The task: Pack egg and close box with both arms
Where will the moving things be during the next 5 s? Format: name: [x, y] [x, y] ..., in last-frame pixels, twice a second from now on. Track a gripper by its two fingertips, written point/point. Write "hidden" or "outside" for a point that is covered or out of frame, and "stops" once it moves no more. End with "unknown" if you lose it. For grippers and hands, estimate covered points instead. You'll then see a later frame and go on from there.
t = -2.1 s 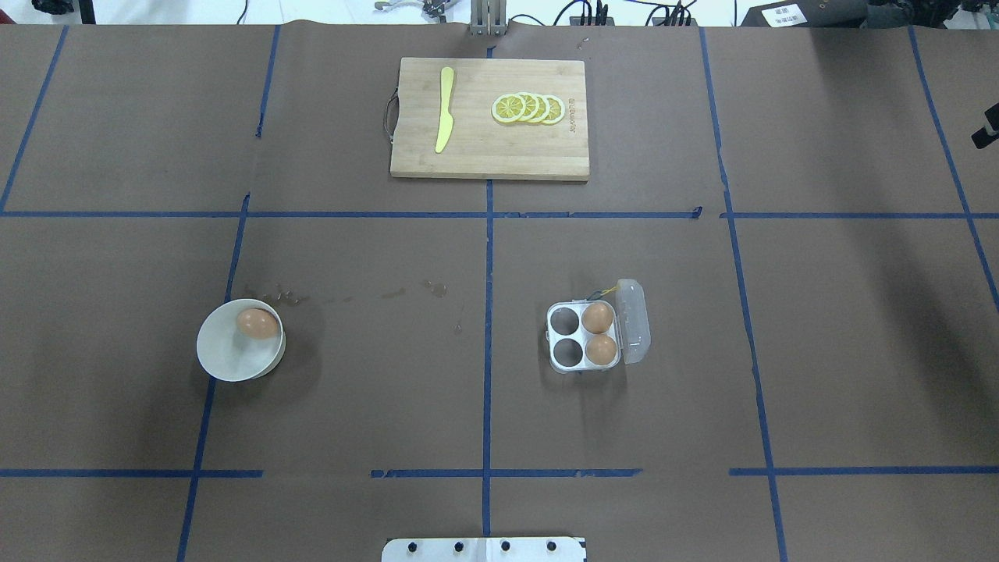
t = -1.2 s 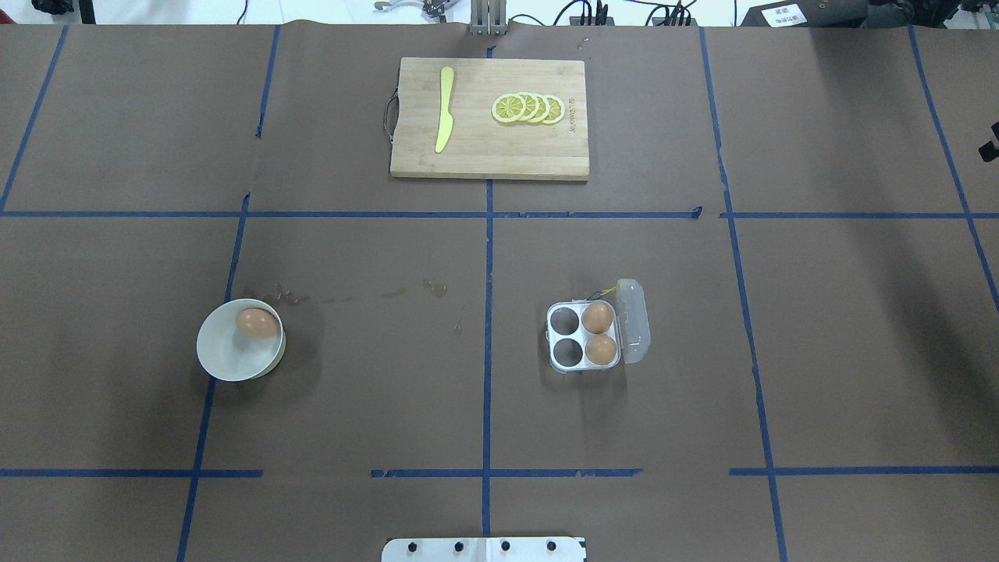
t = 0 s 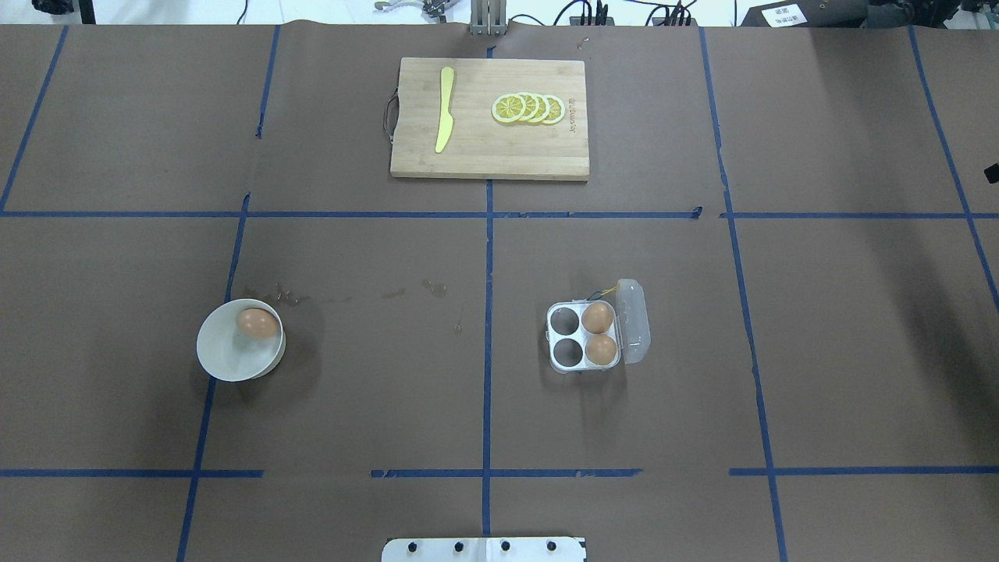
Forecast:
robot's left gripper: outside outside outside [90, 245]/[152, 224] [190, 298]/[242, 267] [219, 328]/[261, 300] [227, 338]/[263, 314] [230, 344]/[266, 320] [233, 344]/[266, 322] [236, 340]/[269, 319] [240, 337]/[268, 319]
robot's right gripper: [997, 181]/outside [987, 188]/outside [986, 187]/outside [985, 187]/outside [983, 190]/outside stops

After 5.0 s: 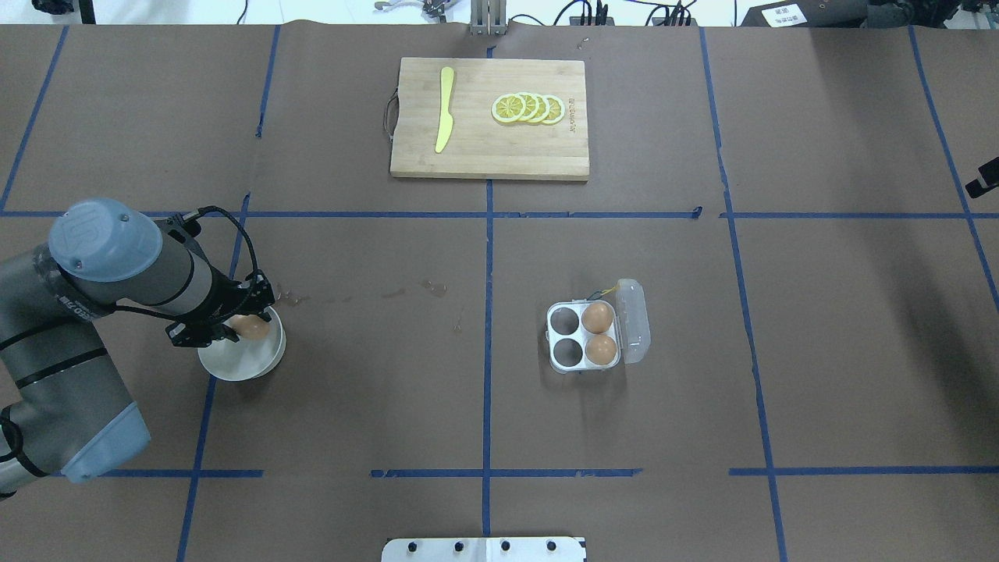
brown egg: [248, 325] [250, 321] [284, 309] [379, 288] [478, 320] [539, 338] [557, 338] [565, 334] [574, 340] [572, 346] [568, 351]
robot's left gripper: [240, 337]/[268, 319] [241, 331]/[269, 313] [259, 320]/[289, 301] [357, 292]/[388, 273] [472, 332]/[504, 315] [531, 350]/[563, 335] [546, 345]/[577, 332] [554, 339]/[585, 327] [559, 347]/[591, 336] [560, 351]/[590, 340] [546, 354]/[602, 334]

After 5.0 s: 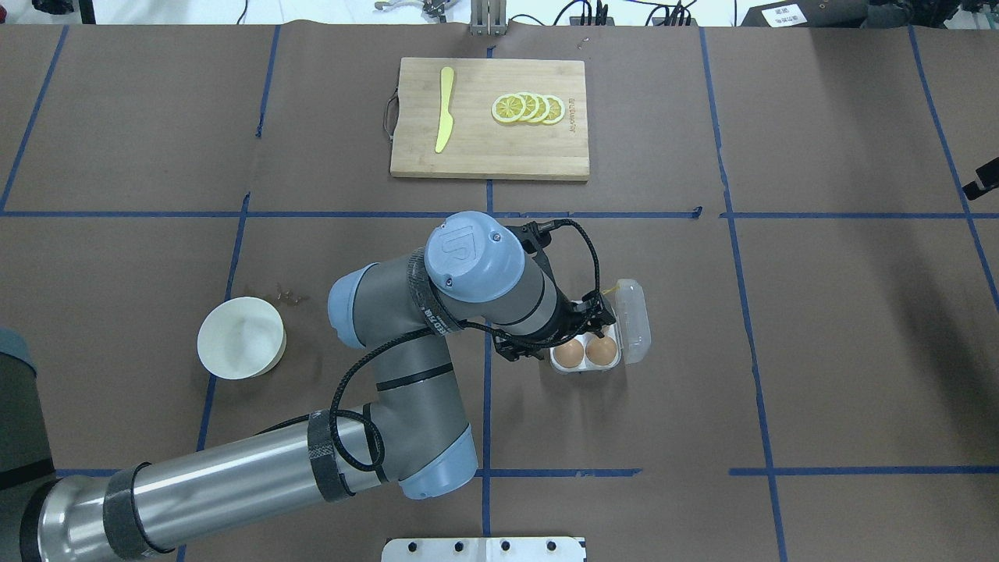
robot's left gripper: [548, 354]/[600, 336] [535, 336]/[594, 314] [414, 276]/[476, 263] [237, 182]/[297, 183] [124, 159]/[182, 171] [101, 155]/[160, 169] [89, 153]/[148, 167] outside/[40, 154] outside outside outside
robot's right gripper: [978, 196]/outside [967, 193]/outside [886, 200]/[942, 199] [744, 267]/[788, 273] [691, 310]/[691, 310] [605, 324]/[605, 324] [620, 283]/[620, 283] [792, 192]/[793, 192] [941, 159]/[975, 162] outside outside

